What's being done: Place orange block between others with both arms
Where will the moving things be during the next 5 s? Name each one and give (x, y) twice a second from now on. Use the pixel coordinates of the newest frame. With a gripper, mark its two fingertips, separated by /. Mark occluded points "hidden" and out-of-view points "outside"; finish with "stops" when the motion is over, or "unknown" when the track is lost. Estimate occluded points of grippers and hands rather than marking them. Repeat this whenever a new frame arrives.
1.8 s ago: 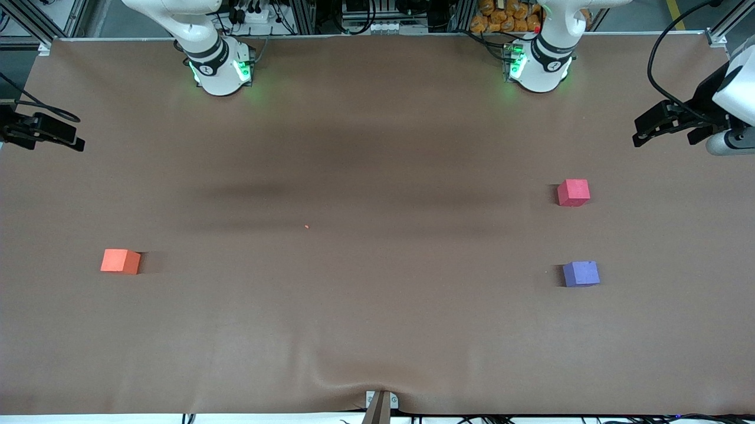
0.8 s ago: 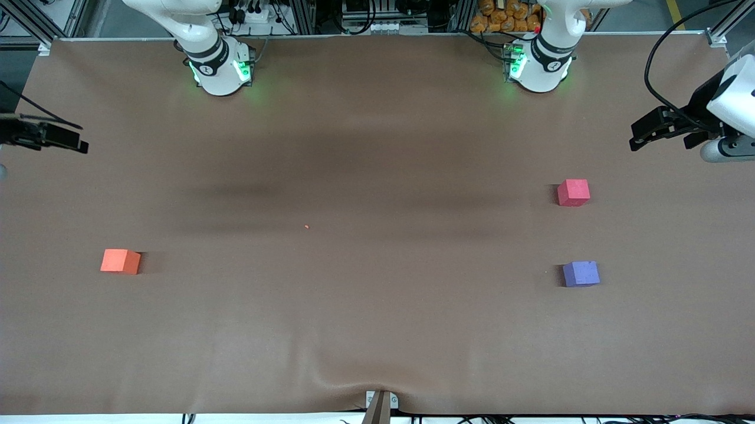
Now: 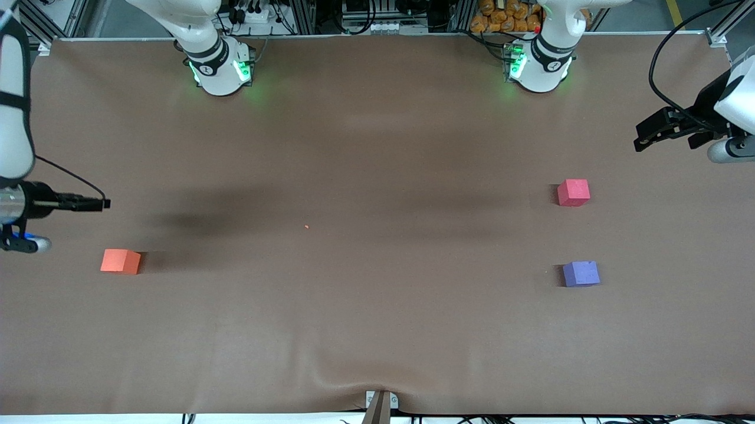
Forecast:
orange block: (120, 261) (120, 261) (120, 261) (120, 261) (120, 261) (123, 261) (131, 251) (162, 243) (227, 242) (297, 239) (354, 232)
robot's left gripper: (638, 147)/(688, 144) (639, 147)/(689, 144) (635, 148)/(685, 145) (635, 147)/(685, 145) (636, 148)/(686, 145) (636, 148)/(686, 145) (636, 149)/(686, 147) (637, 151)/(688, 148) (637, 152)/(688, 149) (634, 154)/(685, 151) (628, 158)/(678, 156)
robot's right gripper: (73, 196)/(107, 202) (84, 236)/(118, 238) (89, 257)/(122, 257) (91, 259)/(123, 259) (93, 265)/(125, 264) (105, 266)/(135, 265) (119, 256)/(139, 255) (153, 243)/(174, 236) (209, 247)/(230, 236) (288, 239)/(309, 234) (351, 232)/(372, 230)

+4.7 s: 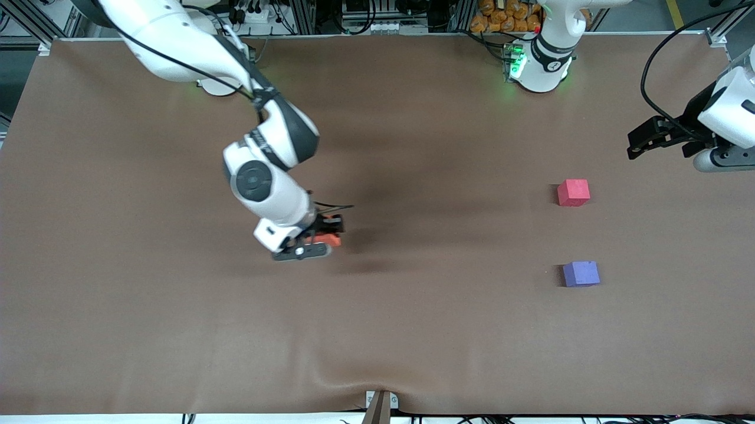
orange block: (326, 237) (379, 229) (396, 227) stops
robot's left gripper: (631, 155)/(682, 153) (628, 159)/(678, 157) (628, 160)/(679, 158) (629, 162)/(679, 160) (626, 165)/(677, 163) (589, 171)/(638, 171) (495, 187)/(539, 183) (419, 212)/(457, 209) (390, 226)/(424, 223) (380, 227)/(413, 223) (378, 225)/(410, 227)
robot's right gripper: (317, 236)/(338, 234) (369, 231)/(389, 228) (385, 228)/(405, 225) (373, 232)/(404, 229) (328, 226)/(364, 225) (254, 230)/(292, 225) (183, 218)/(221, 210) (150, 208)/(190, 201) (100, 203)/(142, 198) (60, 186)/(108, 181) (42, 175)/(92, 172)

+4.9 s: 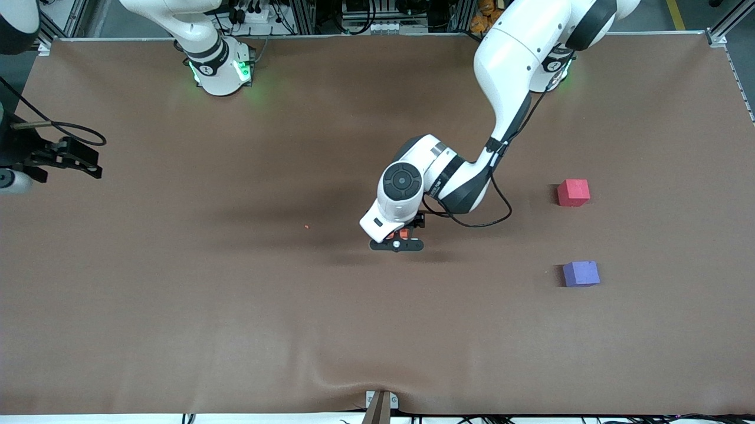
orange block: (396, 227) (397, 227) (398, 229) (399, 231) (425, 241) (510, 245) (572, 238) stops
robot's left gripper: (377, 226)/(409, 226) (378, 225)/(410, 227) (380, 225)/(411, 227) (385, 227)/(407, 228) (404, 241)/(425, 241) (498, 244)/(522, 244) (564, 236)/(586, 236) (567, 234)/(587, 235) (567, 235)/(586, 235) (568, 234)/(587, 234) (564, 236)/(595, 236)

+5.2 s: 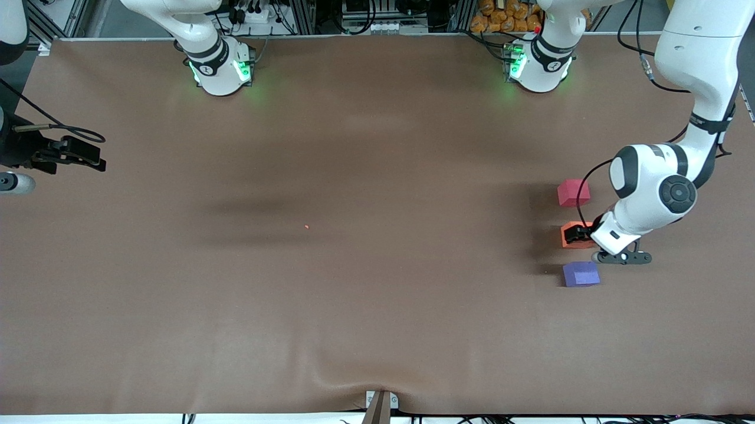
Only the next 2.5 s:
robot's left gripper: (569, 241)/(600, 241) (607, 246)/(643, 245) (642, 227)/(689, 227) (655, 199)/(706, 199) (658, 170)/(711, 170) (656, 165)/(708, 166)

